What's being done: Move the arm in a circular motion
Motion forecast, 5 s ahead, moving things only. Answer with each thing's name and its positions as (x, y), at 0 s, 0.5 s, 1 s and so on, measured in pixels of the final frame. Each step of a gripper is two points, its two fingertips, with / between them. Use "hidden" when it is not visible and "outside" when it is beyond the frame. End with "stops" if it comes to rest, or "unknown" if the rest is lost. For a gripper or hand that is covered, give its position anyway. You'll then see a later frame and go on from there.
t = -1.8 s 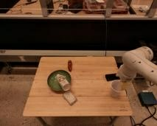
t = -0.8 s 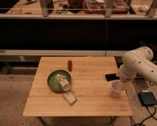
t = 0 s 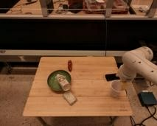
robot's right gripper: (121, 90)/(117, 75) (121, 88)/(117, 74) (116, 67)/(114, 54) (95, 54)/(91, 43) (79, 63)/(73, 53) (85, 83)/(74, 73) (104, 101)/(91, 89) (127, 89)/(119, 74) (116, 65)/(113, 53) (82, 65)/(78, 56) (72, 71)/(64, 62)

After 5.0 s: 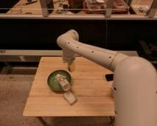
robot's right gripper: (72, 71)/(64, 62) (90, 94)/(80, 83) (115, 103)/(107, 87) (127, 87)/(122, 72) (100, 67)/(96, 56) (71, 64)/(64, 56) (65, 72)/(54, 65) (87, 94)/(76, 84) (110, 111)/(100, 95) (126, 97)/(119, 81) (112, 72)/(108, 60)

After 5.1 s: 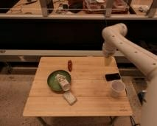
robot's right gripper: (107, 67)/(103, 55) (79, 56)/(74, 47) (65, 60)/(57, 52) (72, 72)/(60, 64) (92, 101)/(78, 92) (108, 114)/(95, 101) (119, 92)/(109, 78) (106, 67)/(101, 56) (90, 57)/(85, 48) (79, 60)/(71, 51) (80, 78)/(68, 68)

